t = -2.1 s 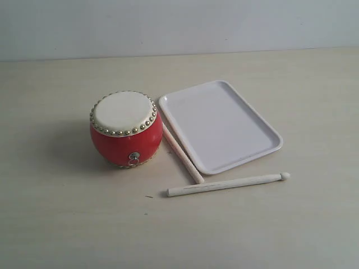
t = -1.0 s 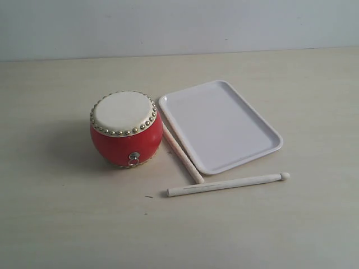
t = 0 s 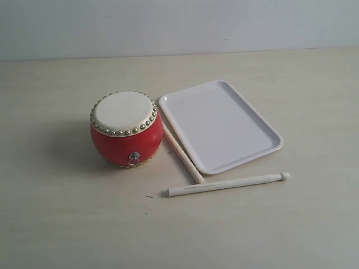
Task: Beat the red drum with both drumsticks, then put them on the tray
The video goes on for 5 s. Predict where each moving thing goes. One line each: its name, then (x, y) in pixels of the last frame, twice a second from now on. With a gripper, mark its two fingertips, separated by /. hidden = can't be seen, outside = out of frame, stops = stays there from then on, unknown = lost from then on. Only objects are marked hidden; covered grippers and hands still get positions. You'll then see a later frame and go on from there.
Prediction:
robot's right gripper: outside outside outside (343, 61)/(344, 61) (216, 114)/(217, 114) (196, 144)/(206, 137) (179, 170)/(195, 159) (172, 166)/(188, 154) (170, 167)/(186, 154) (170, 165)/(186, 153) (174, 168)/(190, 156)

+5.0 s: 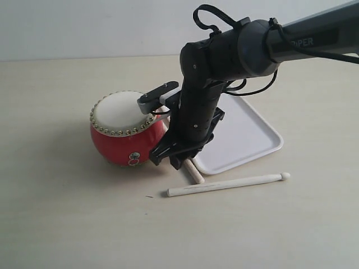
white wooden drumstick: (175, 142) (175, 142) (174, 144) (174, 144) (174, 144) (174, 144) (173, 139) (172, 117) (171, 69) (194, 45) (222, 35)
robot's right gripper: (174, 168)/(190, 156) (172, 171)/(189, 161) (169, 175)/(187, 165) (171, 176)/(190, 167) (170, 177)/(190, 169) (177, 184)/(196, 175) (182, 180)/(190, 177) (184, 153)/(193, 150) (178, 101)/(188, 98) (207, 90)/(218, 86) (231, 87)/(242, 82)

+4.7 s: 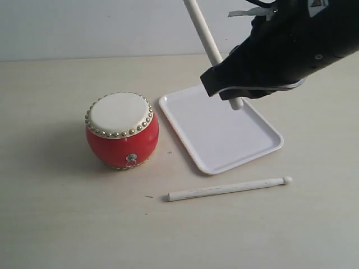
white wooden drumstick: (208, 44) (232, 29) (261, 18) (290, 7) (308, 1) (316, 14) (350, 58) (356, 53) stops
robot's left gripper: outside outside outside outside outside (96, 93)/(96, 93) (155, 155)/(155, 155) (191, 166)/(191, 179) (193, 175)/(195, 196) (193, 176)/(196, 199) (194, 181)/(197, 204)
robot's right gripper: (220, 94)/(231, 89) (238, 78)/(249, 73) (293, 33)/(306, 30) (303, 34)/(316, 31) (304, 35)/(316, 32) (308, 53)/(321, 49) (354, 125)/outside outside outside outside outside

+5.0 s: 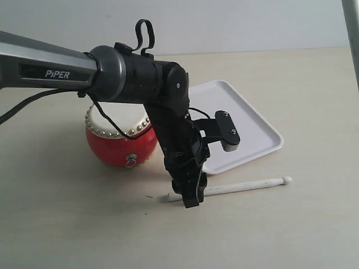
white wooden drumstick: (357, 53) (358, 52) (358, 43) (358, 35) (322, 33) (232, 40) (200, 72) (183, 111) (167, 150) (162, 89) (161, 64)
white wooden drumstick: (230, 189) (230, 184) (230, 163) (231, 141) (141, 111) (47, 130) (32, 140) (33, 143) (35, 146) (48, 139) (58, 147)
robot's left gripper: (194, 181)/(197, 204) (192, 183)/(194, 208) (189, 195)/(190, 204) (188, 163)/(192, 172) (109, 152)/(117, 160) outside/(1, 181) (4, 189)/(14, 193) (7, 185)/(18, 189) (7, 186)/(17, 190) (21, 178)/(31, 182) (32, 197)/(39, 201)
robot's right gripper: outside outside outside outside (343, 80)/(355, 74) (259, 107)/(268, 103) (199, 145)/(209, 140) (178, 165)/(189, 160) (187, 191)/(198, 187) (183, 117)/(194, 113) (190, 115)/(201, 109)

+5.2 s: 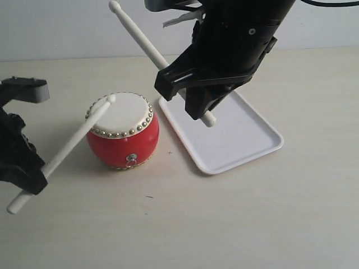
white wooden drumstick: (162, 64) (188, 158) (179, 69) (171, 65) (174, 118) (181, 92) (188, 75) (177, 123) (179, 133) (183, 100) (195, 65)
white wooden drumstick: (61, 154) (29, 106) (62, 150) (69, 147) (42, 137) (41, 150) (63, 169) (39, 135) (29, 128) (52, 150) (69, 174)
robot's left gripper: (34, 187)/(42, 191) outside/(9, 159) (30, 175)/(39, 180) (51, 202)/(59, 207) outside/(3, 205) outside/(8, 211) (36, 205)/(44, 210) (21, 170)/(30, 175) (10, 181)/(19, 186) (23, 182)/(31, 187) (43, 218)/(51, 223)
robot's right gripper: (190, 115)/(200, 110) (214, 195)/(223, 189) (202, 120)/(212, 113) (203, 116)/(213, 110) (201, 201)/(210, 195) (209, 157)/(218, 151) (218, 136)/(228, 129) (203, 163)/(213, 157) (208, 184)/(216, 177) (206, 187)/(214, 181) (224, 125)/(233, 118)

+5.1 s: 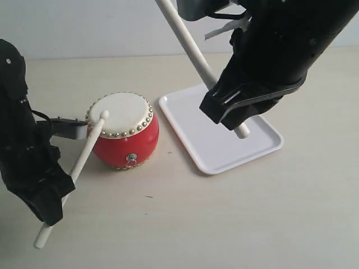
white wooden drumstick: (197, 58) (179, 142) (182, 109) (192, 92) (187, 100) (180, 106) (180, 89) (190, 79) (215, 79) (221, 80) (259, 38)
white wooden drumstick: (72, 179) (29, 145) (34, 157) (72, 152) (65, 161) (46, 163) (45, 174) (42, 168) (34, 138) (28, 124) (27, 115)
robot's left gripper: (49, 217)/(56, 221) (5, 215)/(13, 222) (20, 210)/(28, 215) (58, 195)/(66, 198) (50, 195)/(57, 199) (22, 230)/(30, 236) (28, 235)/(36, 241) (37, 227)/(45, 233) (34, 198)/(42, 204) (29, 182)/(37, 188) (30, 175)/(39, 181)
robot's right gripper: (224, 125)/(233, 118) (211, 221)/(219, 214) (211, 175)/(219, 167) (221, 161)/(230, 154) (221, 163)/(230, 155) (195, 197)/(203, 190) (186, 203)/(194, 197) (251, 107)/(259, 102) (237, 128)/(244, 125) (228, 133)/(236, 131) (257, 63)/(266, 62)

